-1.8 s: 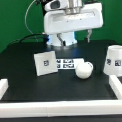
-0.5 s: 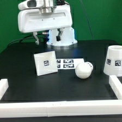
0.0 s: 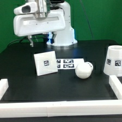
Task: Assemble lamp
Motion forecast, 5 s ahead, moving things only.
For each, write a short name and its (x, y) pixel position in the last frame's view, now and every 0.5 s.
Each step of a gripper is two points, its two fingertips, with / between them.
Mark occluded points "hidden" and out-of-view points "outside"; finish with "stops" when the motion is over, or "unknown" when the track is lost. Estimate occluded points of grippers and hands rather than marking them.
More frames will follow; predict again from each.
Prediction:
white lamp base: (45, 63) (45, 63) (45, 63) (45, 63) (45, 63) (45, 63) (46, 63) (44, 63) (43, 64) (41, 64) (41, 63)
gripper: (33, 46)/(49, 43) (35, 45)/(52, 42) (35, 45)/(52, 42) (29, 49)/(47, 45) (27, 52)/(45, 47) (26, 56)/(43, 51) (29, 60)/(46, 56) (29, 63)/(46, 60) (30, 67)/(46, 63) (33, 66)/(43, 64) (31, 66)/(41, 63)

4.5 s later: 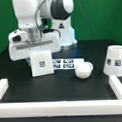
white lamp base: (41, 64) (41, 63) (40, 61) (39, 60) (37, 61) (34, 61) (31, 61) (36, 61) (35, 62) (34, 66) (33, 68)
gripper: (33, 66)/(43, 64) (31, 66)/(41, 63) (30, 65)/(40, 61) (27, 65)/(36, 61) (30, 67)/(35, 62) (29, 69)/(27, 63) (28, 69)/(22, 64) (40, 70)/(30, 66) (37, 71)/(27, 68) (35, 75)/(25, 71) (37, 77)/(24, 71)

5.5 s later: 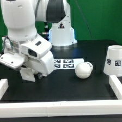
gripper: (37, 77)/(23, 70) (34, 66)/(20, 60) (30, 63)/(21, 54) (24, 65)/(30, 55) (21, 66)/(32, 56) (15, 63)/(36, 58) (20, 60)/(41, 59) (19, 61)/(37, 62) (20, 63)/(36, 63) (20, 63)/(37, 63) (19, 63)/(35, 61)

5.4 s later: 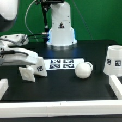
white lamp base: (33, 68) (33, 68) (33, 68) (33, 68) (33, 68) (36, 65) (41, 61) (49, 61) (65, 62) (78, 69) (81, 72)
gripper: (14, 64)/(30, 64) (16, 65)/(31, 67) (18, 66)/(33, 68) (20, 70)/(35, 73) (23, 72)/(35, 74) (23, 72)/(35, 74) (31, 62)/(45, 63) (34, 64)/(49, 63) (48, 59)/(67, 57) (61, 63)/(81, 62) (69, 64)/(89, 63)

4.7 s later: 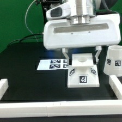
white lamp base: (83, 71) (85, 74) (98, 83) (99, 87) (102, 92) (105, 92) stops
gripper: (73, 64)/(92, 63) (74, 66)/(94, 66) (88, 76)/(108, 75) (89, 83)/(108, 82) (93, 86)/(112, 85) (94, 86)/(118, 85) (91, 84)/(117, 83) (85, 68)/(111, 66) (85, 67)/(111, 64) (69, 60)/(91, 61) (67, 60)/(89, 62)

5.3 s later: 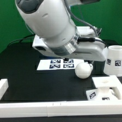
white lamp bulb: (84, 70) (84, 70) (84, 70) (83, 70) (81, 69) (81, 69) (80, 67) (80, 61) (82, 56) (91, 52) (96, 50)
gripper: (69, 60)/(89, 62) (69, 62)/(88, 63) (71, 64)/(89, 66) (71, 67)/(87, 70) (73, 67)/(89, 71) (72, 68)/(89, 72) (73, 69)/(87, 72) (69, 56)/(85, 57) (72, 57)/(89, 57) (79, 42)/(100, 41) (92, 43)/(115, 41)

